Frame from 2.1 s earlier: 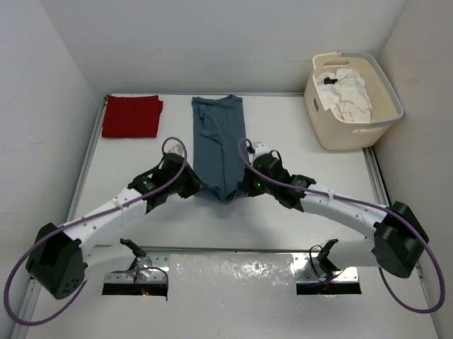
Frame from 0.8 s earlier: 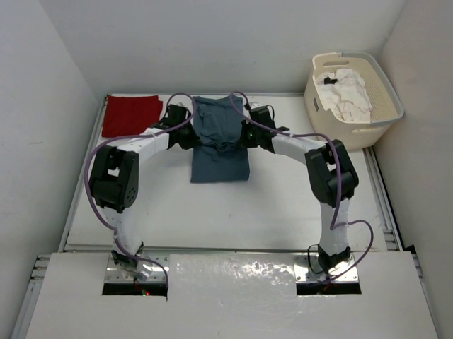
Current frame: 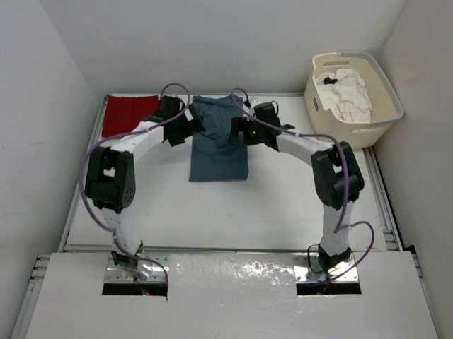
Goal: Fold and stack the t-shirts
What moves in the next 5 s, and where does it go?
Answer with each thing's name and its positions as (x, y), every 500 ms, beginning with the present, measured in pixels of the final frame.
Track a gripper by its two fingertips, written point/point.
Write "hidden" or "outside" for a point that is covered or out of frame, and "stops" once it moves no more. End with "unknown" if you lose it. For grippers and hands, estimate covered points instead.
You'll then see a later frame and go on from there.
blue t-shirt: (219, 138) (219, 138) (219, 138) (218, 145) (227, 161) (231, 166) (230, 161) (228, 156) (227, 152) stops
left gripper: (205, 131)/(185, 142) (200, 175)/(180, 187) (198, 178)/(191, 182) (198, 186)/(195, 188) (201, 190)/(200, 192) (205, 168)/(204, 170) (209, 143)/(205, 146) (215, 129)/(203, 135) (219, 115)/(200, 124) (225, 133)/(205, 141) (227, 143)/(208, 150)
right gripper: (229, 144)/(248, 145) (238, 178)/(257, 178) (234, 177)/(249, 179) (241, 184)/(246, 185) (255, 197)/(257, 198) (260, 180)/(262, 181) (259, 154)/(263, 156) (253, 142)/(265, 147) (249, 131)/(267, 137) (225, 155)/(240, 160) (228, 158)/(240, 167)

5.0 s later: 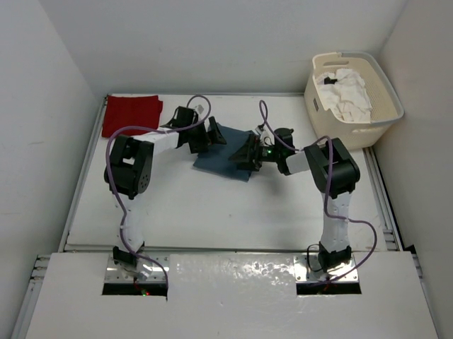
blue t-shirt: (227, 152) (227, 152) (227, 152) (227, 152) (227, 152) (227, 152) (226, 151) (209, 145) (168, 126) (156, 115) (143, 109)
left gripper: (226, 143)/(208, 151) (228, 127)/(208, 134) (233, 128)/(215, 133) (225, 127)/(205, 131) (217, 137)/(197, 137) (216, 146)/(200, 145) (212, 145)/(209, 145) (197, 136)/(194, 136) (161, 114)/(158, 114) (150, 105)/(147, 105) (134, 101)/(131, 101)
right gripper: (228, 160)/(239, 169) (228, 129)/(246, 133) (238, 133)/(254, 140) (252, 143)/(270, 146) (267, 162)/(287, 162) (281, 172)/(300, 171) (289, 172)/(307, 171) (295, 173)/(312, 173) stops

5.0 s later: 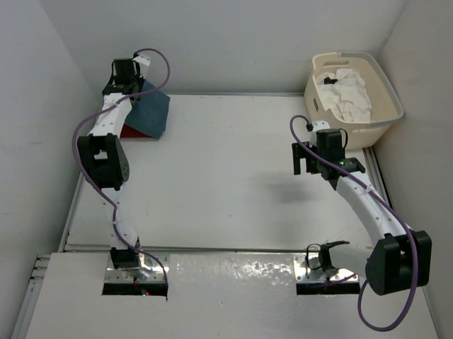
blue t-shirt: (144, 109) (138, 110) (135, 113) stops
white t-shirt with black print: (345, 95) (345, 95) (345, 95) (345, 95) (344, 96) (344, 96) (344, 96) (344, 96) (344, 96) (343, 94) (342, 85)
left gripper: (134, 101)/(132, 101) (124, 105)/(121, 105) (123, 109)/(120, 109) (136, 113)/(130, 114) (148, 117)/(139, 119) (161, 121)/(149, 125) (174, 124)/(159, 130) (187, 128)/(169, 135) (196, 130)/(175, 138) (196, 128)/(175, 136) (197, 126)/(176, 134)
right gripper: (296, 174)/(313, 174) (295, 176)/(311, 174) (294, 172)/(310, 171) (300, 159)/(316, 159) (306, 145)/(323, 147) (313, 132)/(329, 134) (319, 118)/(336, 122) (325, 104)/(342, 110) (333, 90)/(348, 95) (346, 72)/(351, 74) (343, 48)/(346, 50)

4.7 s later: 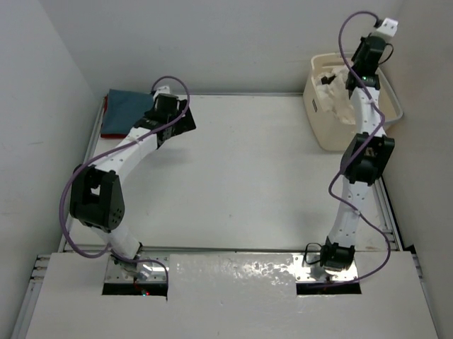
white t-shirt with black print: (343, 93) (342, 80) (326, 95) (313, 107) (313, 107) (313, 107) (313, 106) (320, 75) (276, 84) (198, 167) (200, 196)
left gripper: (196, 128)/(175, 136) (197, 124)/(176, 133) (196, 131)/(175, 139) (195, 137)/(173, 145) (195, 138)/(174, 146) (196, 138)/(175, 145) (197, 138)/(175, 145) (195, 133)/(174, 140) (188, 128)/(167, 137) (172, 129)/(153, 142) (172, 164)/(153, 179)
right gripper: (350, 66)/(352, 67) (340, 39)/(343, 41) (299, 54)/(311, 54) (271, 73)/(291, 72) (298, 91)/(313, 90) (308, 90)/(317, 91) (318, 87)/(321, 89) (307, 32)/(310, 33) (269, 11)/(271, 12) (251, 70)/(258, 77) (259, 154)/(276, 156)

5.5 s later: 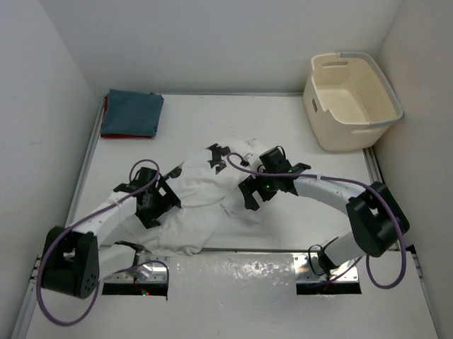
white t-shirt with black print: (200, 196) (198, 189) (215, 161) (221, 158) (222, 157) (226, 139) (240, 117) (266, 122) (246, 183) (253, 212) (251, 210)
left gripper: (180, 207)/(160, 225) (193, 189)/(170, 202) (198, 143)/(175, 153) (182, 175)/(158, 192) (176, 178)/(161, 191) (159, 131)/(157, 134) (130, 78)/(129, 82) (97, 67)/(95, 70) (149, 87)/(143, 93) (195, 145)/(174, 154) (221, 161)/(198, 167)
right gripper: (251, 209)/(269, 198) (253, 201)/(270, 192) (253, 184)/(271, 176) (245, 205)/(258, 193) (244, 205)/(252, 198) (281, 141)/(284, 141) (347, 70)/(350, 71) (418, 47)/(421, 48) (310, 90)/(317, 90) (279, 163)/(297, 159) (280, 197)/(299, 193)

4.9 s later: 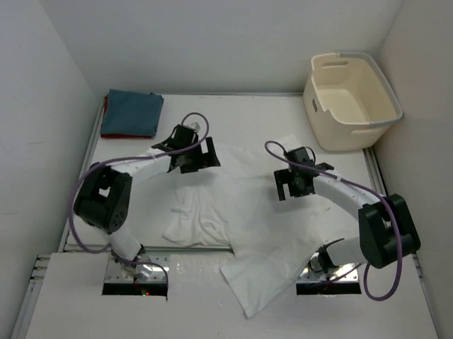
white t-shirt with black print: (253, 212) (244, 203) (233, 155) (233, 154) (233, 154) (233, 154) (232, 154) (231, 154) (232, 153) (236, 143) (239, 123)
left gripper: (220, 165)/(197, 171) (223, 144)/(202, 152) (206, 117)/(187, 124) (186, 144)/(166, 156) (181, 167)/(167, 177) (176, 168)/(175, 170) (171, 165)/(170, 167) (168, 165)/(167, 167) (165, 160)/(164, 162) (151, 121)/(150, 123) (114, 74)/(114, 77)
right gripper: (281, 200)/(300, 196) (275, 184)/(295, 180) (260, 140)/(277, 136) (268, 147)/(286, 143) (276, 159)/(294, 155) (280, 166)/(298, 162) (285, 191)/(302, 189) (285, 192)/(295, 192) (290, 186)/(293, 188) (315, 144)/(317, 146) (363, 93)/(366, 95)

